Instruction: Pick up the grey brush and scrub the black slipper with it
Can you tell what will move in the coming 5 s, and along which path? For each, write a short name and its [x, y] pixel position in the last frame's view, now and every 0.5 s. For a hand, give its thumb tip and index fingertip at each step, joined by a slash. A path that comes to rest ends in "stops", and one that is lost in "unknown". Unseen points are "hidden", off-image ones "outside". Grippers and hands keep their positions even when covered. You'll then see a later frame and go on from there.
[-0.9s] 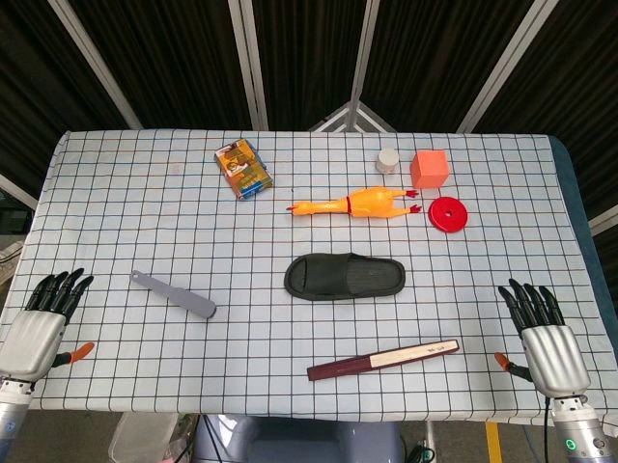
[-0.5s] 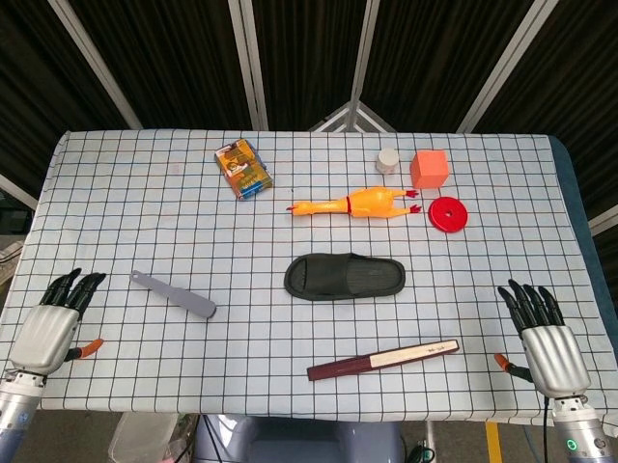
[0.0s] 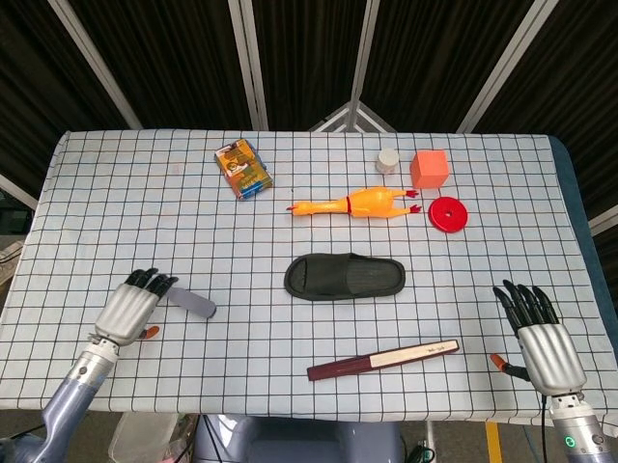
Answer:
grey brush: [176, 295] [177, 294] [176, 294] [176, 295] [172, 300] [169, 296] [177, 282] [203, 267] [236, 263] [249, 266] [268, 262]
left robot hand: [158, 328]/[177, 279] [198, 328]/[217, 294] [196, 320]/[212, 289] [196, 315]/[210, 288] [197, 316]/[207, 293] [196, 311]/[204, 290] [203, 294]/[208, 274] [228, 278]/[231, 257] [260, 273]/[265, 252] [274, 275]/[279, 255] [293, 273]/[298, 252]
right robot hand: [491, 355]/[493, 287] [494, 356]/[499, 288] [496, 354]/[501, 287] [497, 354]/[503, 287] [497, 354]/[503, 287] [492, 356]/[496, 288] [487, 354]/[486, 287] [419, 344]/[398, 312] [371, 332]/[344, 308] [357, 317]/[332, 296] [362, 310]/[338, 290]

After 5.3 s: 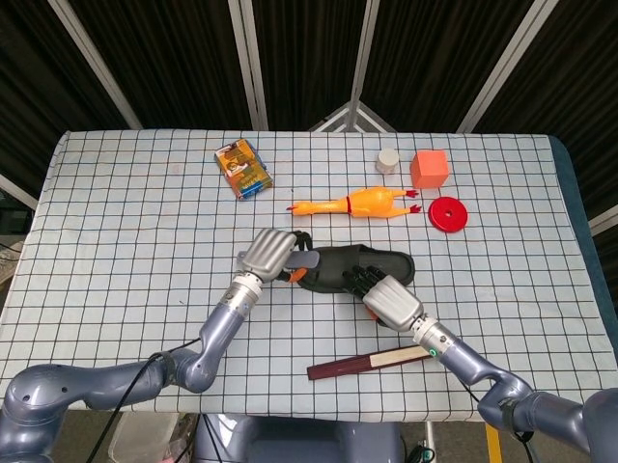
grey brush: [281, 259] [308, 261] [314, 257] [297, 256] [308, 256] [317, 258] [300, 259] [281, 261] [243, 278] [187, 302] [169, 314]
left robot hand: [306, 270]/[310, 249] [333, 274]/[339, 251] [341, 271]/[347, 248] [326, 269]/[332, 246] [337, 268]/[344, 246] [346, 271]/[352, 249] [331, 272]/[337, 250] [314, 273]/[319, 251] [274, 292]/[279, 271] [218, 316]/[224, 296] [204, 330]/[217, 296]
right robot hand: [367, 308]/[344, 287] [373, 310]/[349, 289] [374, 312]/[349, 290] [374, 313]/[349, 291] [374, 316]/[348, 293] [373, 318]/[346, 296] [369, 320]/[342, 297] [373, 313]/[346, 286] [418, 292]/[397, 253] [472, 302]/[460, 258] [495, 314]/[487, 268]

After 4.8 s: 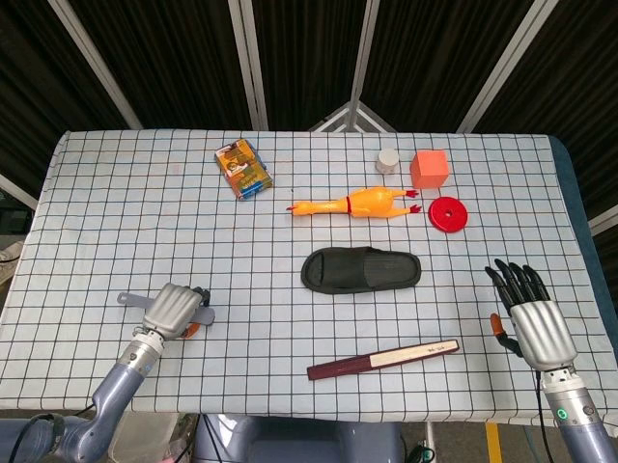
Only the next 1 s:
grey brush: [169, 309] [169, 321] [169, 321]
left robot hand: [199, 324]/[207, 305] [210, 339]/[233, 284] [187, 344]/[210, 281]

